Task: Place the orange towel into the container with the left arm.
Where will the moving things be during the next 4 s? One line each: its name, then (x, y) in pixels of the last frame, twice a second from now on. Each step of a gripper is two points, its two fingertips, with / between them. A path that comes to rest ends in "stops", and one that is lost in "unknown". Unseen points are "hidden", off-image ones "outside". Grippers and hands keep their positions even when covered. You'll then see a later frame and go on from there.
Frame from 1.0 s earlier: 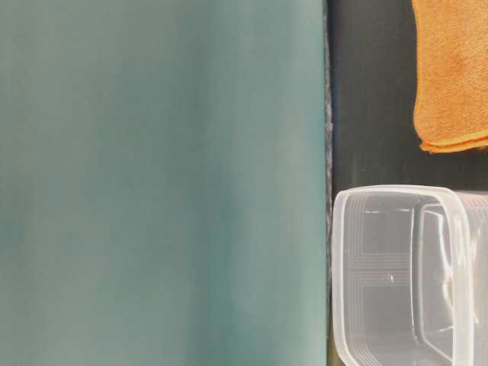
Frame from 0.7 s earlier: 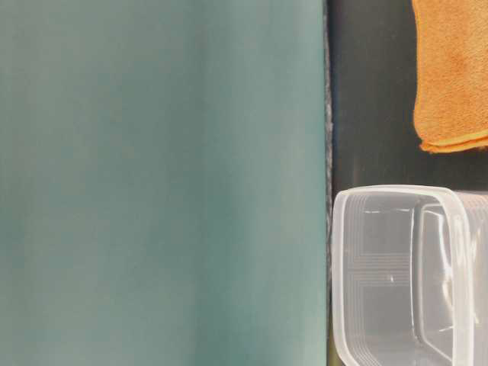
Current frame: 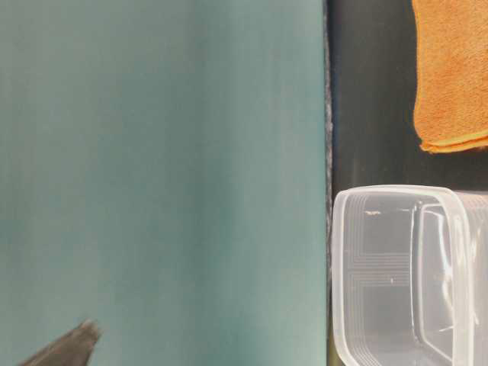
orange towel: (462, 67) (462, 67) (462, 67) (463, 66) (433, 75) (276, 131) (262, 191) (340, 255) (386, 293)
black robot gripper: (97, 331)/(90, 325) (218, 156)/(213, 150) (403, 44)/(381, 59) (486, 45)/(474, 54) (449, 69)/(445, 66) (263, 148)/(257, 144) (227, 222)/(215, 210) (287, 293)/(266, 269) (323, 336)/(296, 303)

